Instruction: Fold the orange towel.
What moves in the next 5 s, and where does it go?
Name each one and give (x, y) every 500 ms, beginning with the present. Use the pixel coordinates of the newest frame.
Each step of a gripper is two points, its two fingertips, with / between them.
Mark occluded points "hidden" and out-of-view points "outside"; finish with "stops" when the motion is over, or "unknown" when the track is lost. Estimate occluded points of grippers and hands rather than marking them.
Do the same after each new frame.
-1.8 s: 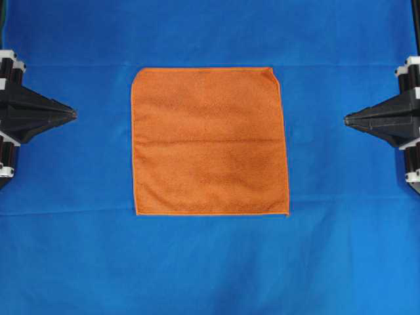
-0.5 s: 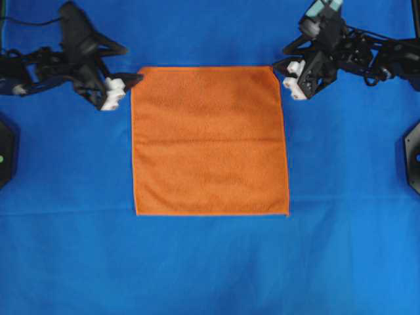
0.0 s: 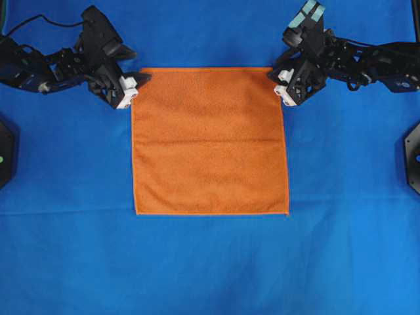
orange towel: (209, 142) (209, 141) (208, 139) (209, 147) (209, 164) (209, 173) stops
robot's left gripper: (136, 55)/(151, 78) (142, 67)/(144, 70) (143, 60)/(145, 63) (145, 72)/(147, 76) (142, 138)/(143, 141) (142, 183)/(142, 187) (145, 192)/(145, 197) (143, 178)/(141, 211) (141, 132)/(146, 164) (145, 131)/(152, 160) (142, 142)/(145, 153)
robot's right gripper: (264, 79)/(282, 55) (266, 76)/(272, 67) (267, 69)/(273, 60) (276, 80)/(282, 70) (279, 140)/(282, 128) (286, 177)/(288, 165) (284, 183)/(286, 169) (278, 203)/(282, 166) (274, 153)/(283, 118) (274, 152)/(286, 120) (276, 151)/(282, 128)

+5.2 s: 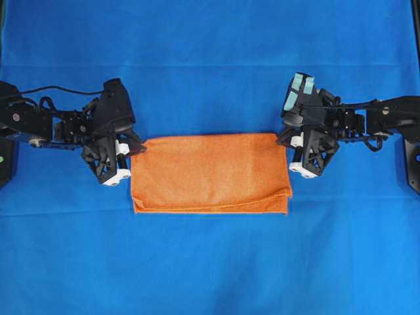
orange towel: (211, 173) (213, 164) (216, 144) (220, 129) (230, 122) (239, 115) (268, 117) (295, 119) (261, 122) (243, 124) (240, 124)
robot's left gripper: (141, 148)/(142, 151) (144, 147)/(145, 150) (145, 129)/(146, 132) (152, 131)/(152, 134) (215, 168)/(215, 172) (253, 183)/(253, 187) (288, 185)/(288, 189) (318, 190)/(318, 193) (256, 187)/(256, 191) (220, 189)/(220, 192) (219, 187)/(219, 197)
robot's right gripper: (277, 146)/(280, 135) (274, 140)/(277, 128) (289, 120)/(293, 107) (290, 108)/(294, 94) (261, 54)/(267, 41) (229, 29)/(235, 16) (257, 32)/(263, 19) (282, 39)/(288, 26) (235, 48)/(240, 36) (226, 48)/(231, 35) (226, 51)/(231, 38)

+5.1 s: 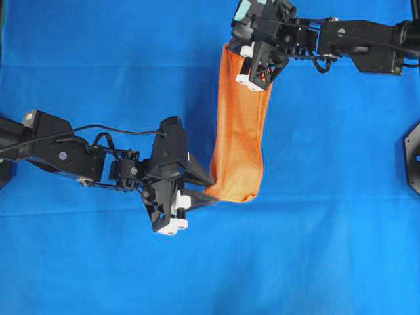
orange towel: (240, 124) (235, 128) (230, 132) (226, 135) (226, 135) (226, 135) (226, 135) (226, 136) (225, 135) (225, 133) (225, 146)
robot's left gripper: (219, 186)/(219, 201) (222, 172)/(223, 210) (189, 133)/(186, 178) (144, 90)/(145, 133) (137, 90)/(139, 132) (163, 58)/(173, 95) (195, 45)/(210, 73) (196, 50)/(211, 76) (199, 65)/(201, 68) (202, 57)/(203, 61) (200, 67)/(201, 70)
robot's right gripper: (226, 50)/(231, 38) (220, 70)/(229, 35) (249, 91)/(257, 51) (290, 130)/(294, 88) (290, 133)/(293, 91) (276, 94)/(286, 58) (255, 74)/(270, 46) (252, 86)/(266, 60) (254, 79)/(260, 69) (254, 75)/(260, 64) (262, 84)/(267, 72)

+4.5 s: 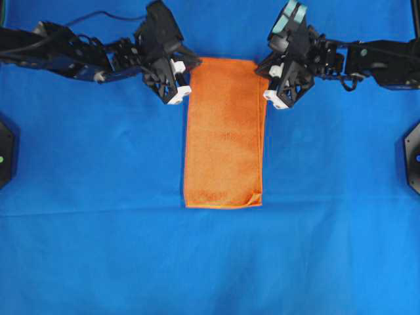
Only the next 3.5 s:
orange towel: (225, 133) (225, 146) (225, 159) (224, 167) stops
robot's left gripper: (202, 58)/(203, 61) (200, 66)/(201, 70) (191, 140)/(191, 144) (188, 177)/(188, 181) (188, 181)/(188, 187) (189, 169)/(187, 202) (165, 155)/(160, 193) (101, 127)/(93, 170)
robot's right gripper: (254, 75)/(260, 64) (262, 83)/(267, 71) (262, 148)/(263, 134) (264, 179)/(266, 166) (259, 183)/(261, 170) (257, 201)/(260, 168) (272, 182)/(275, 143) (327, 164)/(326, 120)

